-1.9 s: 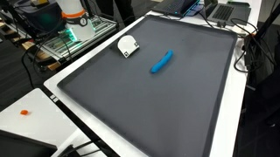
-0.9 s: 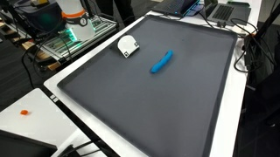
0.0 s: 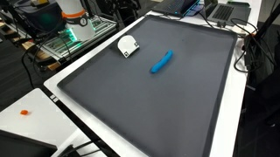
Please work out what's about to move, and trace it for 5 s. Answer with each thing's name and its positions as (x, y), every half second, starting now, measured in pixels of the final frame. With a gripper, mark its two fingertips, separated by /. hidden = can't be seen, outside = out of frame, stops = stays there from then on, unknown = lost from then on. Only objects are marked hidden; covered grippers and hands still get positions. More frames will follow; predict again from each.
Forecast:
white dough scraper: (128, 46) (128, 46) (128, 46) (128, 46) (128, 46) (129, 45) (129, 45) (129, 45) (130, 45) (131, 45) (133, 41)
gripper: (120, 19)/(136, 17) (122, 29)/(137, 29) (122, 34)/(137, 35) (123, 37)/(138, 38) (124, 39)/(139, 40) (125, 40)/(140, 42) (126, 42)/(140, 44) (129, 44)/(139, 46) (134, 46)/(136, 46) (135, 46)/(136, 46) (137, 43)/(137, 43)

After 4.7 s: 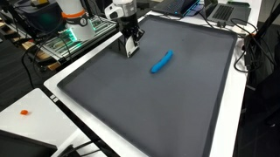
white dough scraper: (132, 45) (135, 38) (146, 33) (156, 30) (163, 34) (167, 36) (168, 36) (171, 36) (173, 39) (174, 42) (174, 44)
gripper: (135, 45)/(136, 45) (138, 39)/(139, 39) (144, 31)/(145, 31) (154, 31)/(155, 31) (159, 36)/(160, 36) (162, 38)/(162, 38) (162, 38)/(162, 38) (165, 39)/(166, 38) (168, 42)/(168, 41) (169, 45)/(169, 45) (168, 47)/(168, 47)

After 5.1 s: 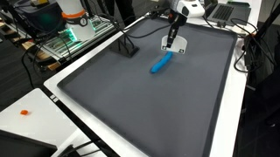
white dough scraper: (174, 44) (174, 46) (175, 48) (174, 50) (172, 49) (171, 47) (169, 46) (171, 41) (171, 42) (169, 45) (167, 48)
gripper: (168, 47)/(169, 47) (169, 49)/(169, 49) (169, 50)/(169, 50) (169, 52)/(169, 52) (168, 52)/(168, 52) (165, 51)/(165, 51) (164, 48)/(164, 47) (166, 43)/(167, 43) (165, 45)/(166, 44) (163, 48)/(163, 47) (160, 51)/(161, 51)

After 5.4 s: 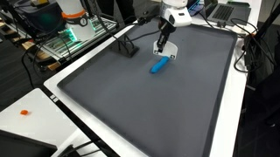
white dough scraper: (165, 50) (165, 52) (164, 52) (165, 51) (166, 50) (167, 48) (169, 45) (167, 47) (165, 50) (163, 53) (163, 55)
gripper: (160, 52)/(160, 52) (160, 53)/(160, 53) (159, 54)/(160, 53) (160, 52)/(160, 52) (161, 52)/(161, 51) (161, 51)/(162, 50) (164, 48)/(164, 47) (162, 50)/(162, 49) (159, 52)/(159, 52) (158, 55)/(158, 55) (157, 57)/(157, 56)

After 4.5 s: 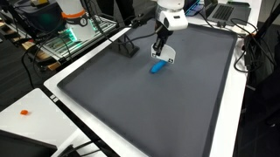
white dough scraper: (163, 53) (163, 55) (162, 56) (162, 56) (163, 55) (164, 53) (165, 51) (165, 52) (163, 54) (161, 57) (160, 59)
gripper: (158, 55)/(158, 55) (157, 57)/(158, 56) (157, 58)/(157, 57) (157, 57)/(157, 56) (158, 56)/(158, 56) (158, 55)/(159, 55) (161, 53)/(161, 52) (160, 54)/(160, 53) (156, 56)/(156, 56) (154, 59)/(155, 58) (154, 60)/(155, 60)

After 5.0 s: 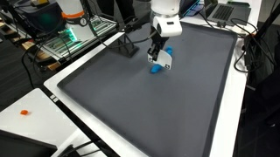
white dough scraper: (160, 59) (159, 60) (159, 61) (159, 61) (160, 60) (160, 56) (160, 49) (154, 40) (144, 35) (137, 34) (132, 35)
gripper: (154, 60)/(155, 60) (154, 61)/(154, 61) (154, 62)/(154, 62) (154, 62)/(154, 61) (155, 61)/(155, 60) (156, 59)/(156, 59) (155, 52)/(155, 51) (149, 41)/(150, 41) (141, 34)/(141, 34) (137, 33)/(138, 33) (134, 34)/(135, 35)

